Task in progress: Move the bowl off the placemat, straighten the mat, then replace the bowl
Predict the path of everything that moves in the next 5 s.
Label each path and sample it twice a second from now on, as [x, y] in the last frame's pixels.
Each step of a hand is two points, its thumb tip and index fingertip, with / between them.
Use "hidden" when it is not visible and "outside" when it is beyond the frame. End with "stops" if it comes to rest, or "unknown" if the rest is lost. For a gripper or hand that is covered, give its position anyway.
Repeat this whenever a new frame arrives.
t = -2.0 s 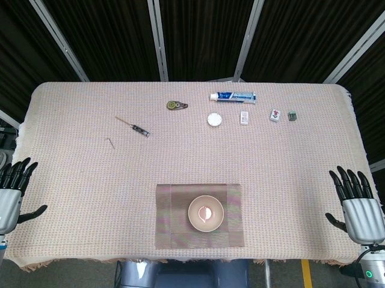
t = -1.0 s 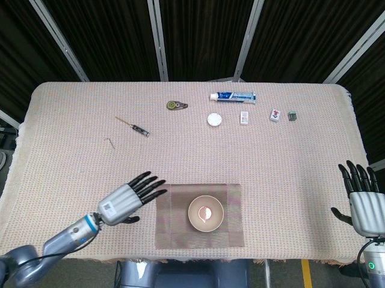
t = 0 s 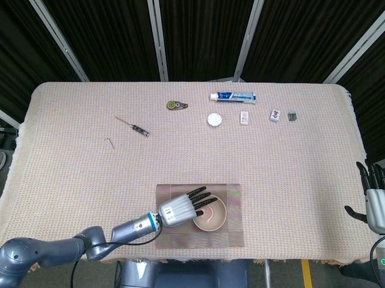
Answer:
beige bowl: [209, 214] [186, 183] [139, 143] [104, 142] [100, 155] [94, 158] stops
left robot hand: [197, 216]/[203, 212] [174, 182]/[179, 178] [125, 148]/[130, 142] [92, 152]/[97, 142] [90, 175]/[98, 147] [105, 188]/[116, 155] [144, 241]/[160, 230] [151, 249]/[165, 240] [156, 249]/[168, 241] [160, 246]/[167, 242] [162, 245]/[167, 244]
right robot hand: [345, 207]/[357, 163] [344, 208]/[355, 164] [339, 210]/[348, 165] [335, 211]/[342, 166] [336, 211]/[343, 167] [335, 211]/[343, 167] [340, 211]/[350, 167] [342, 211]/[351, 166] stops

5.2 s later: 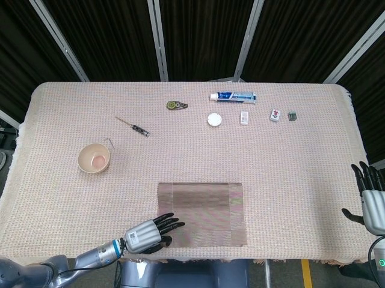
brown woven placemat: [202, 215] [201, 213] [200, 212] [198, 201] [193, 188] [186, 188] stops
left robot hand: [163, 245]/[168, 245] [167, 237]/[170, 237] [174, 210]/[177, 210] [171, 160]/[173, 158] [144, 146]/[145, 130] [122, 150]/[118, 112] [82, 170]/[75, 127] [61, 188]/[53, 144] [57, 193]/[50, 148] stops
right robot hand: [343, 209]/[353, 165] [343, 209]/[352, 165] [343, 209]/[353, 164] [345, 209]/[356, 164] [343, 210]/[353, 165] [338, 212]/[346, 167] [325, 213]/[326, 169] [288, 221]/[273, 182] [258, 226]/[233, 197] [239, 227]/[213, 209] [235, 224]/[211, 206]

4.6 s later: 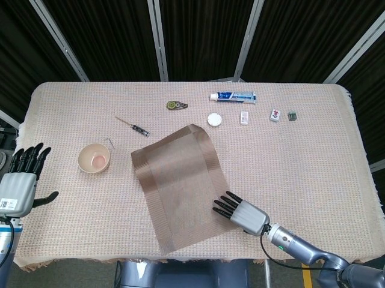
brown woven placemat: [186, 188] [186, 188] [183, 190] [186, 194] [219, 197] [233, 188] stops
left robot hand: [58, 193]/[51, 148] [59, 194]/[52, 149] [60, 194]/[54, 150] [61, 195]/[55, 150] [61, 195]/[55, 151] [62, 196]/[57, 152] [81, 200]/[85, 158] [123, 205]/[134, 181] [153, 204]/[166, 192] [164, 204]/[175, 193] [167, 203]/[177, 194]
right robot hand: [239, 227]/[213, 209] [234, 223]/[211, 206] [225, 220]/[220, 215] [232, 221]/[228, 216] [269, 202]/[265, 198] [260, 168]/[255, 163] [284, 158]/[268, 134] [310, 188]/[310, 149] [318, 207]/[326, 163] [319, 208]/[328, 164] [319, 206]/[330, 162]

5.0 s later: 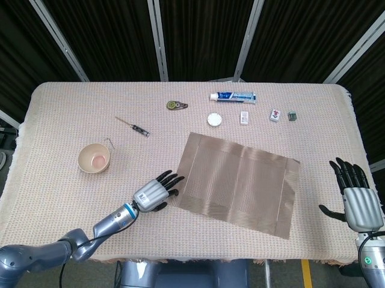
beige bowl: [94, 158] [94, 158] [94, 158] [94, 158] [94, 158] [94, 158] [94, 158] [94, 158] [97, 156] [113, 155] [153, 172]
brown woven placemat: [234, 185] [235, 186] [237, 186] [227, 188] [205, 196] [197, 201] [192, 204] stops
left robot hand: [167, 203]/[177, 194] [172, 203]/[178, 197] [180, 200]/[182, 199] [168, 202]/[170, 202] [146, 221]/[147, 220] [133, 235]/[149, 215] [112, 225]/[133, 191] [93, 189]/[103, 158] [91, 173]/[96, 160] [103, 170]/[104, 166] [140, 187]/[142, 183]

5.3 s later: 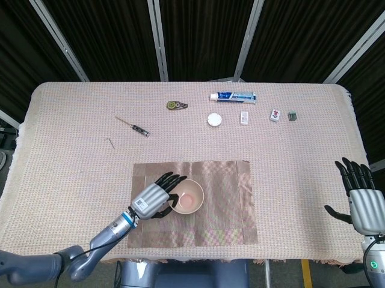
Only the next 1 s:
beige bowl: [186, 196] [189, 204] [189, 204]
left robot hand: [171, 208]/[174, 206] [170, 220]/[185, 200] [138, 192]/[150, 155]

